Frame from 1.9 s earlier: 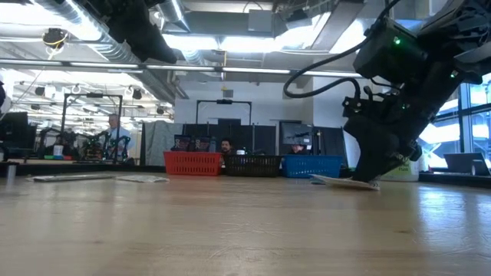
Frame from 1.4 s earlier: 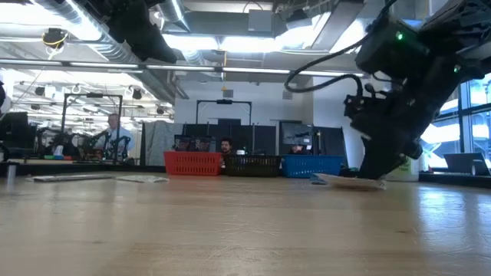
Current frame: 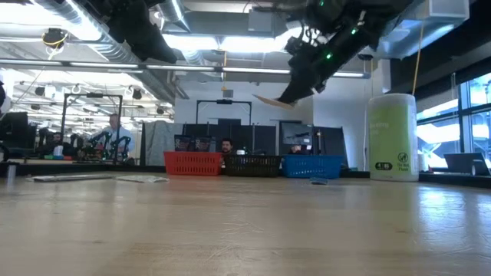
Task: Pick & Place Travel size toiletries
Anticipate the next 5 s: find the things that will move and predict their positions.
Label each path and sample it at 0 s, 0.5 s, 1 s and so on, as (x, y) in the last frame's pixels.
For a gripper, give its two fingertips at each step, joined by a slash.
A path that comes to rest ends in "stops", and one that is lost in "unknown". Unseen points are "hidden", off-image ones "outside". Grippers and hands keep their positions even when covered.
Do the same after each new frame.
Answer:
flat tan and white sachet: (274, 102) (266, 114) (257, 127) (254, 134) (253, 141) hidden hidden hidden hidden hidden hidden
robot's right gripper: (279, 105)/(279, 105) (256, 118)/(256, 118) (263, 132)/(263, 132) (265, 133)/(265, 133) (261, 133)/(261, 133) (257, 153)/(257, 153) (260, 158)/(262, 157) (261, 153)/(264, 151) (263, 119)/(266, 120) (285, 95)/(285, 95) (281, 83)/(281, 83)

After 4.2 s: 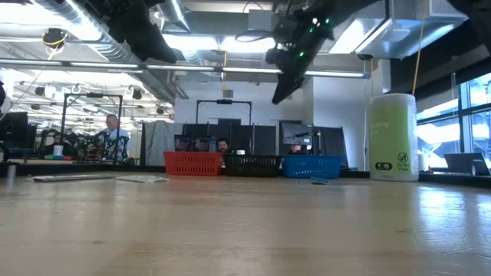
robot's left gripper: (176, 61)/(172, 55) (176, 61)/(172, 55) (176, 61)/(172, 55) (176, 61)/(172, 55) (176, 61)/(172, 55) (176, 61)/(172, 55) (176, 61)/(173, 55) (174, 63)/(171, 56) (106, 109)/(109, 107) (102, 114)/(103, 115) (80, 154)/(82, 157)
robot's right gripper: (272, 105)/(273, 106) (285, 92)/(285, 93) (280, 76)/(280, 77) (316, 96)/(316, 96) (346, 100)/(346, 100) (328, 104)/(329, 106) (303, 131)/(310, 135) (312, 141)/(317, 145) (316, 145)/(320, 148) stops

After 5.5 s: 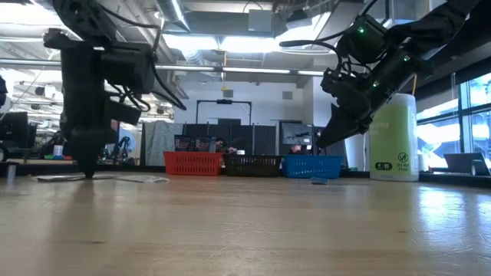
black comb in clear wrapper: (74, 178) (74, 179) (41, 189) (113, 192) (185, 190) (229, 187) (231, 187) (233, 187) (235, 186) (237, 184) (239, 184)
robot's left gripper: (86, 173)/(89, 178) (80, 181)/(81, 186) (55, 187)/(54, 186) (130, 207)/(128, 204) (214, 184)/(215, 186) (259, 162)/(259, 164) (208, 167)/(206, 170) (212, 171)/(208, 175) (200, 177)/(198, 178) (198, 189)/(198, 190) (201, 188)/(201, 190)
robot's right gripper: (318, 146)/(319, 147) (317, 146)/(319, 147) (317, 146)/(319, 147) (319, 145)/(320, 147) (312, 136)/(313, 137) (308, 123)/(308, 124) (323, 135)/(323, 135) (329, 138)/(329, 138) (329, 138)/(329, 138) (326, 136)/(326, 136) (315, 118)/(314, 119)

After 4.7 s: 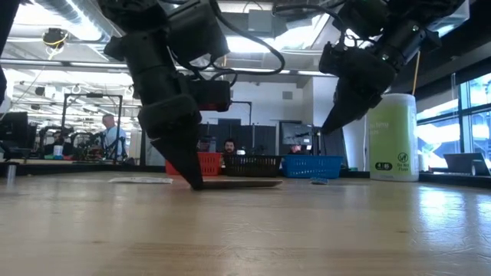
black comb in clear wrapper: (238, 184) (240, 183) (243, 183) (245, 182) (247, 180) (249, 178) (265, 154) (286, 124) (300, 108) (307, 110) (310, 120)
robot's left gripper: (199, 188)/(199, 190) (201, 188)/(202, 190) (201, 189)/(201, 190) (207, 188)/(207, 187) (209, 188)/(208, 186) (209, 187)/(210, 186) (201, 189)/(199, 188) (205, 147)/(206, 149) (211, 92)/(214, 87) (222, 53)/(225, 44) (223, 50)/(226, 41)
robot's right gripper: (323, 133)/(323, 134) (309, 129)/(307, 130) (296, 169)/(286, 162) (290, 187)/(281, 174) (285, 185)/(280, 179) (282, 182)/(282, 181) (293, 182)/(292, 181) (327, 141)/(327, 141) (326, 102)/(326, 102) (332, 109)/(332, 109) (328, 122)/(328, 122)

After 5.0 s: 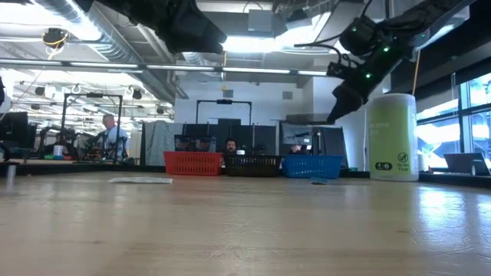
black comb in clear wrapper: (310, 120) (311, 134) (311, 157) hidden hidden hidden hidden hidden hidden hidden hidden
flat white sachet: (141, 180) (141, 180) (141, 180) (141, 180) (141, 180) (141, 180) (141, 180) (143, 181) (172, 184) (205, 186) (242, 188)
robot's left gripper: (223, 50)/(226, 41) (223, 50)/(226, 41) (223, 50)/(226, 41) (223, 50)/(226, 41) (223, 50)/(226, 42) (188, 109)/(189, 108) (152, 146)/(150, 148) (138, 176)/(137, 183) (169, 186)/(168, 188) (190, 189)/(192, 190) (235, 193)/(239, 194)
robot's right gripper: (328, 122)/(328, 122) (327, 131)/(327, 131) (328, 150)/(328, 149) (325, 157)/(325, 156) (326, 141)/(328, 139) (319, 111)/(318, 112) (318, 100)/(317, 101) (323, 95)/(323, 95) (334, 86)/(334, 86) (334, 94)/(334, 94) (333, 150)/(332, 149)

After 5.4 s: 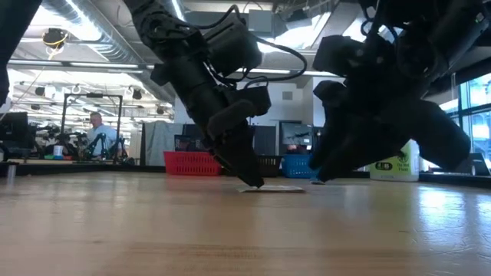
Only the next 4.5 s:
flat white sachet: (272, 189) (270, 188) (269, 188) (268, 188) (271, 188) (287, 191) (285, 191) (271, 191) (255, 190) (271, 191)
robot's left gripper: (251, 196)/(255, 196) (251, 195)/(256, 196) (248, 197)/(253, 198) (248, 198)/(252, 198) (247, 198)/(251, 199) (246, 198)/(249, 200) (246, 198)/(248, 200) (245, 190)/(245, 192) (242, 174)/(240, 173) (246, 203)/(245, 203)
robot's right gripper: (320, 176)/(312, 166) (304, 195)/(297, 179) (299, 191)/(296, 181) (299, 192)/(297, 187) (303, 196)/(303, 196) (309, 167)/(309, 167) (307, 160)/(304, 157) (315, 165)/(309, 160) (317, 166)/(313, 163) (304, 155)/(301, 154)

